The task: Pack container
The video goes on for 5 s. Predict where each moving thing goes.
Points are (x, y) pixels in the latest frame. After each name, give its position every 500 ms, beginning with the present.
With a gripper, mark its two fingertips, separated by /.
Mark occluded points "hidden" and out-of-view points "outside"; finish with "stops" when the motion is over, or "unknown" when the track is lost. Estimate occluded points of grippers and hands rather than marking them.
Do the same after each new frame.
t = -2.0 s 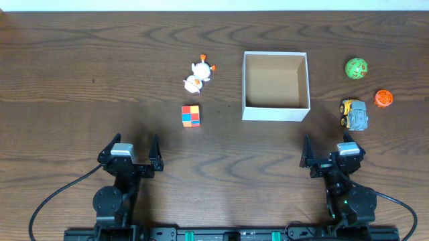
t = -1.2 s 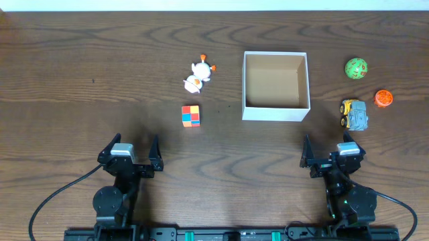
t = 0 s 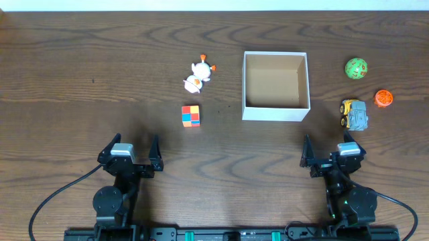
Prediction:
robot's right gripper: (307, 135)/(343, 131) (304, 133)/(345, 120) (309, 84)/(349, 73) (338, 83)/(373, 85) (348, 94)/(381, 99) (345, 108)/(377, 112) (343, 111)/(375, 114) (342, 112)/(374, 111) (341, 111)/(372, 112) (341, 112)/(372, 113) (345, 112)/(368, 113)

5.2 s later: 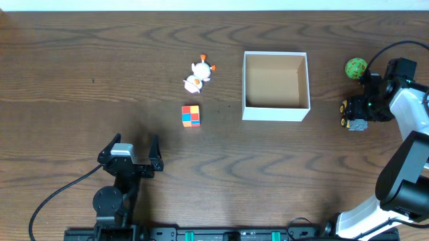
yellow and grey toy truck: (354, 114) (354, 114) (355, 114) (346, 107) (321, 85) (295, 63) (291, 71) (292, 72) (291, 76) (290, 83) (289, 89)
robot's right gripper: (346, 112)/(367, 113) (349, 112)/(367, 114) (350, 112)/(365, 113) (344, 97)/(359, 97) (304, 51)/(319, 48) (284, 55)/(299, 53) (284, 69)/(298, 69) (285, 72)/(300, 72) (285, 73)/(300, 74) (284, 80)/(299, 80) (283, 78)/(301, 78)

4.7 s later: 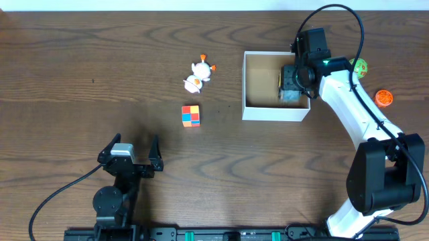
robot's right gripper: (283, 79)/(301, 79) (283, 75)/(301, 75) (320, 42)/(358, 43) (340, 59)/(377, 64) (364, 55)/(400, 67) (350, 54)/(381, 64) (347, 55)/(377, 64) (346, 58)/(376, 66) (345, 59)/(375, 67) (343, 65)/(371, 72) (347, 67)/(366, 71)

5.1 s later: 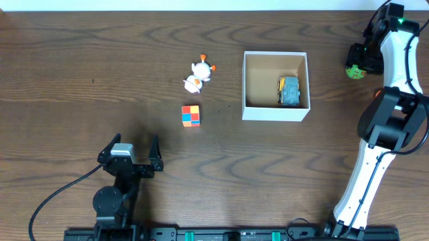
green patterned ball: (356, 68) (360, 66) (350, 50) (310, 45) (276, 62) (278, 72) (285, 71) (273, 75) (268, 94) (272, 99) (273, 98)
robot's right gripper: (348, 67)/(366, 71) (352, 70)/(364, 73) (352, 43)/(365, 46) (299, 44)/(312, 44) (270, 63)/(283, 61) (271, 72)/(285, 71) (275, 71)/(295, 70) (273, 68)/(294, 67) (273, 60)/(297, 59) (327, 29)/(365, 32) (354, 70)/(390, 78)

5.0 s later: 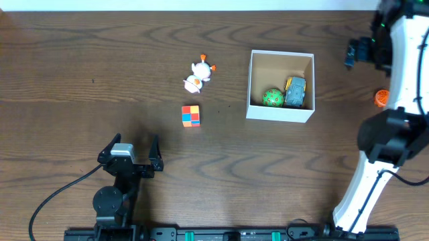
robot's right gripper: (354, 70)/(390, 78) (368, 91)/(399, 105) (373, 88)/(401, 103) (378, 85)/(406, 102) (371, 86)/(398, 102) (367, 90)/(394, 105) (369, 91)/(396, 105) (370, 91)/(398, 105) (370, 93)/(398, 107) (368, 93)/(396, 106) (372, 94)/(391, 103)

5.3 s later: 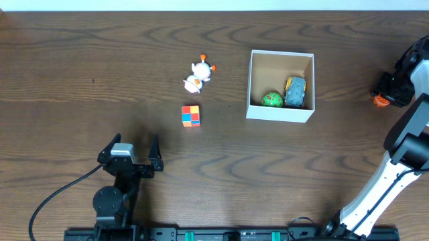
round orange toy: (381, 99) (380, 82) (338, 55) (306, 49) (296, 56) (276, 73) (261, 86) (259, 90) stops
robot's right gripper: (375, 95)/(389, 102) (378, 87)/(393, 94) (324, 47)/(339, 50) (287, 47)/(303, 46) (287, 56)/(304, 55) (288, 56)/(307, 55) (288, 55)/(313, 54) (362, 47)/(398, 57) (362, 67)/(393, 79) (358, 71)/(388, 83) (356, 74)/(385, 87)

